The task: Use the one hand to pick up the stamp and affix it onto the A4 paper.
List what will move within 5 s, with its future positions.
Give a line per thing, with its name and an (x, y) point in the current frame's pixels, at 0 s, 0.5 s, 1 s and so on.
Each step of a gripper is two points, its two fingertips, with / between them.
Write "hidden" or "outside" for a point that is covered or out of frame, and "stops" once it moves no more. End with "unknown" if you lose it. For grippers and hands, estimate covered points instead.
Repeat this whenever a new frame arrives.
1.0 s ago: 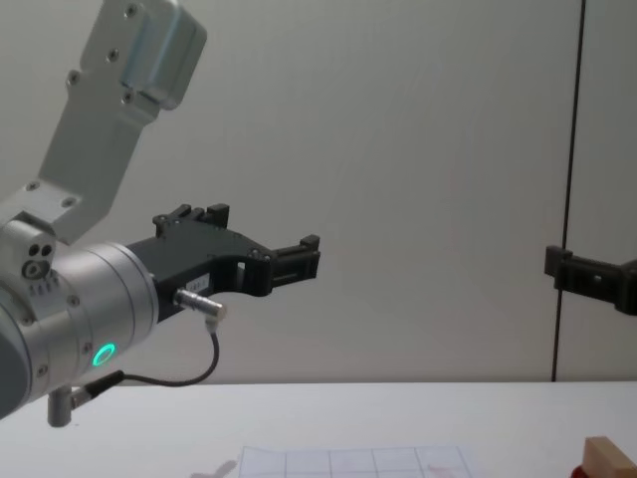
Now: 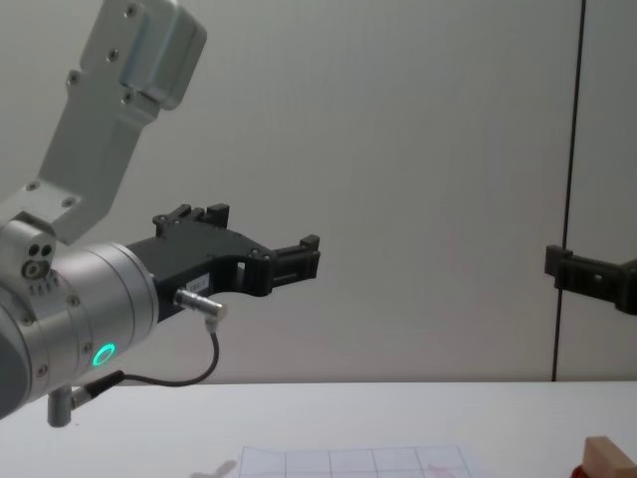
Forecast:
wooden stamp: (609, 465) (609, 465) (609, 465) (609, 465) (609, 465) (608, 466) (606, 468) (604, 470) (579, 448) (547, 420) (516, 392)
right gripper: (551, 262)/(635, 249) (555, 285)/(635, 270) (563, 322)/(635, 306) (566, 375)/(635, 358) (562, 424)/(635, 406) (567, 448)/(632, 432) (577, 458)/(625, 447) (588, 469)/(618, 462) (566, 448)/(592, 442) (536, 420)/(561, 413) (506, 391)/(530, 384)

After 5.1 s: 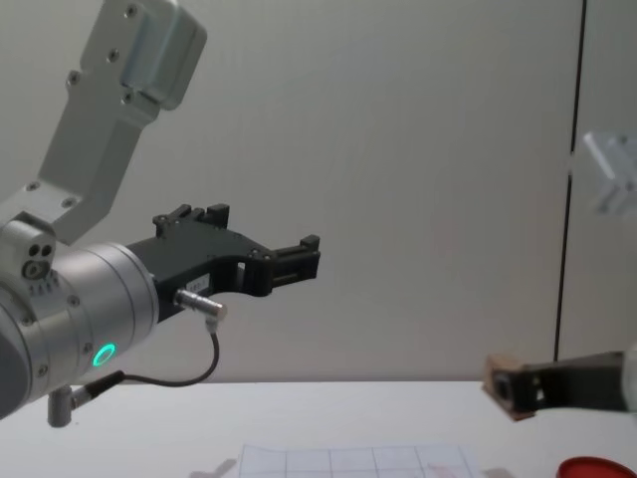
wooden stamp: (510, 386) (472, 418) (435, 449) (404, 475) (401, 451) (422, 385) (489, 363) (557, 401) (588, 438) (600, 461) (600, 461)
white grid paper: (358, 468) (356, 469) (354, 470) (352, 471) (347, 467) stops
right gripper: (500, 385)/(524, 378) (463, 418)/(486, 412) (426, 451)/(448, 445) (396, 476)/(417, 473) (392, 453)/(414, 447) (412, 383)/(434, 376) (479, 359)/(502, 353) (546, 397)/(570, 391) (570, 434)/(607, 426) (573, 446)/(630, 435) (574, 392)/(635, 382)

